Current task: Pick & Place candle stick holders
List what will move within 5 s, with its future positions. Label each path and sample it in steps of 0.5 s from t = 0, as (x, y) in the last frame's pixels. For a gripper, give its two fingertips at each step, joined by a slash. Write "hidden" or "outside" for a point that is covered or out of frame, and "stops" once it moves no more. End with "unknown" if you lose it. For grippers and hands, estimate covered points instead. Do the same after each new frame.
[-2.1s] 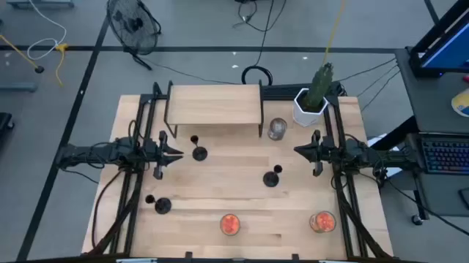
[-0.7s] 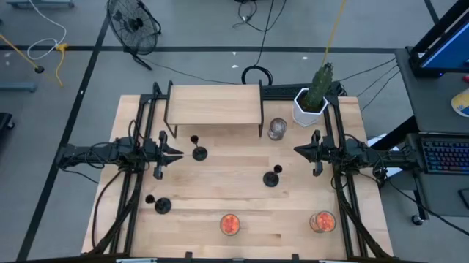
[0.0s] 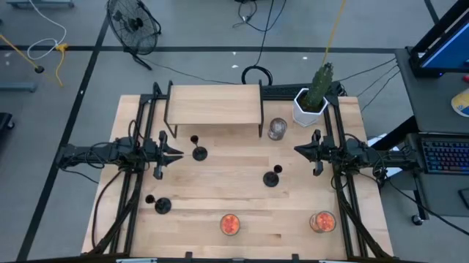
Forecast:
robot's left gripper: (183, 154)/(183, 157) (183, 153)/(183, 156) (161, 136)/(160, 139) (166, 135)/(165, 137) (185, 133)/(186, 135) (203, 129)/(205, 131) (198, 135)/(200, 136) (194, 135)/(196, 136) (191, 134)/(194, 135) (189, 133)/(195, 136) (187, 133)/(196, 137)

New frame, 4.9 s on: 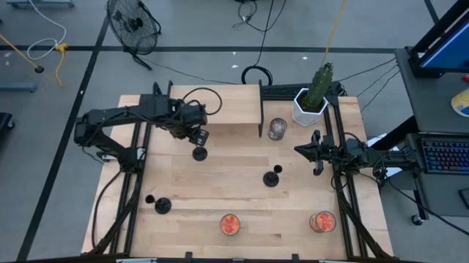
black candlestick holder: (199, 149) (199, 149) (199, 149) (199, 149) (199, 149) (199, 150) (211, 151) (227, 125) (210, 94) (188, 79) (186, 85)
robot's left gripper: (187, 134)/(196, 138) (184, 133)/(193, 138) (185, 135)/(194, 139) (187, 137)/(194, 141) (192, 139)/(192, 139) (192, 147)/(192, 147) (205, 145)/(205, 145) (212, 118)/(212, 118) (193, 92)/(193, 92) (178, 77)/(178, 77) (178, 76)/(178, 76)

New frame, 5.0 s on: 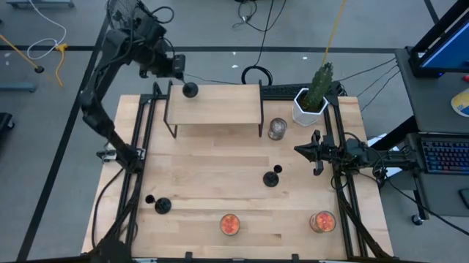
robot's left gripper: (178, 76)/(178, 76) (172, 71)/(172, 71) (171, 71)/(171, 70) (172, 73)/(172, 73) (173, 76)/(173, 76) (173, 76)/(174, 76) (173, 76)/(174, 76) (171, 76)/(175, 74) (166, 71)/(172, 68) (167, 92)/(172, 91) (170, 142)/(175, 143)

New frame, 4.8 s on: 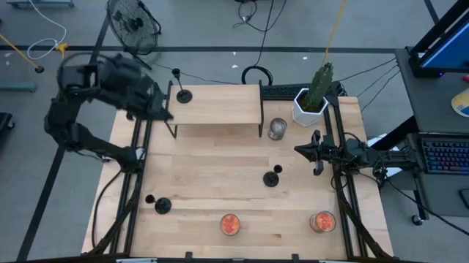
black candlestick holder: (159, 204) (159, 204) (159, 204) (159, 204) (159, 204) (159, 204) (159, 204) (159, 204) (159, 204) (158, 203) (174, 190)
robot's left gripper: (170, 120)/(175, 120) (157, 177)/(162, 180) (133, 191)/(138, 197) (137, 191)/(142, 196) (142, 192)/(147, 199) (139, 192)/(144, 197) (143, 196)/(147, 200) (146, 196)/(150, 200) (147, 200)/(149, 202) (148, 200)/(148, 201) (163, 186)/(164, 187)

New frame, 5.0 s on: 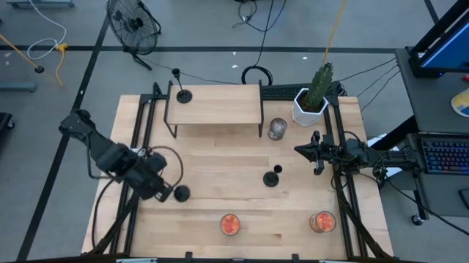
black candlestick holder: (174, 190) (195, 161) (209, 126) (211, 97) (203, 92) (199, 95) (189, 92) (191, 98) (195, 103) (196, 106) (189, 99)
robot's left gripper: (163, 186)/(164, 187) (181, 155)/(181, 155) (204, 117)/(205, 117) (195, 93)/(195, 93) (190, 84)/(190, 84) (190, 95)/(191, 95) (177, 87)/(178, 87) (179, 94)/(180, 94) (182, 100)/(182, 100) (183, 101)/(184, 101) (177, 94)/(177, 94)

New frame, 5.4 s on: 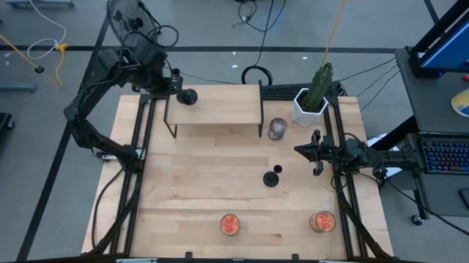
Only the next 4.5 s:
black candlestick holder: (182, 93) (181, 103) (178, 101) (177, 110) (175, 108) stops
robot's left gripper: (172, 91)/(173, 91) (171, 99)/(172, 99) (167, 98)/(168, 98) (168, 105)/(168, 105) (165, 103)/(166, 103) (163, 102)/(165, 101) (162, 101)/(165, 101) (161, 100)/(164, 100) (160, 95)/(162, 95) (160, 94)/(163, 94)

